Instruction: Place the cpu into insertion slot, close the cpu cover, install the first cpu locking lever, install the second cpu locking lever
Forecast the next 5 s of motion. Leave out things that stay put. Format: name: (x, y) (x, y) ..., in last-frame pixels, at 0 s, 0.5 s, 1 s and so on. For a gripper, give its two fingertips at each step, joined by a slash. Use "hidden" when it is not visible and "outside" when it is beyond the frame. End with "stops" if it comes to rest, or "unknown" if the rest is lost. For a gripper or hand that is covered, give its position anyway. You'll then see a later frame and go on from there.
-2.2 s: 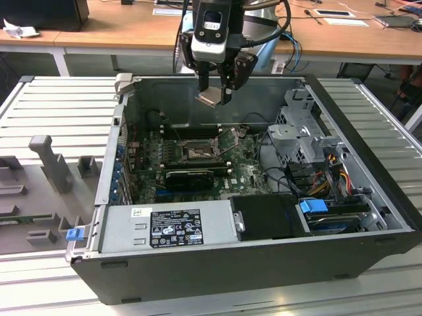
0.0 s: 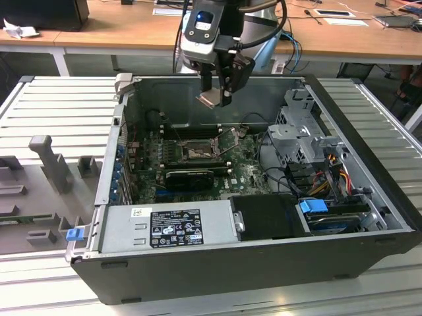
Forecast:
silver square cpu: (212, 98) (212, 99) (212, 100) (212, 101) (212, 101) (212, 102) (212, 103) (212, 105) (212, 107) (212, 109) (211, 111)
gripper: (224, 105)/(208, 94) (224, 107)/(209, 94) (223, 108)/(210, 95) (223, 109)/(210, 96) (223, 109)/(210, 97) (223, 110)/(211, 97) (222, 111)/(212, 98) (222, 113)/(212, 100) (222, 115)/(212, 101) (221, 117)/(213, 103) (220, 120)/(214, 106)

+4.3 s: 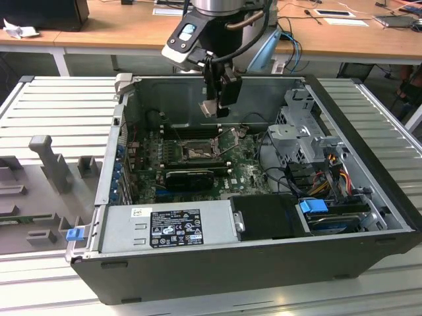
silver square cpu: (212, 108) (212, 110) (211, 112) (210, 115) (209, 118) (207, 120) (205, 124) (203, 130) (202, 134) stops
gripper: (222, 116)/(213, 102) (220, 119)/(214, 105) (219, 121)/(213, 106) (217, 122)/(212, 107) (216, 123)/(211, 109) (214, 128)/(210, 114) (212, 132)/(208, 117) (208, 137)/(205, 123) (207, 142)/(204, 128) stops

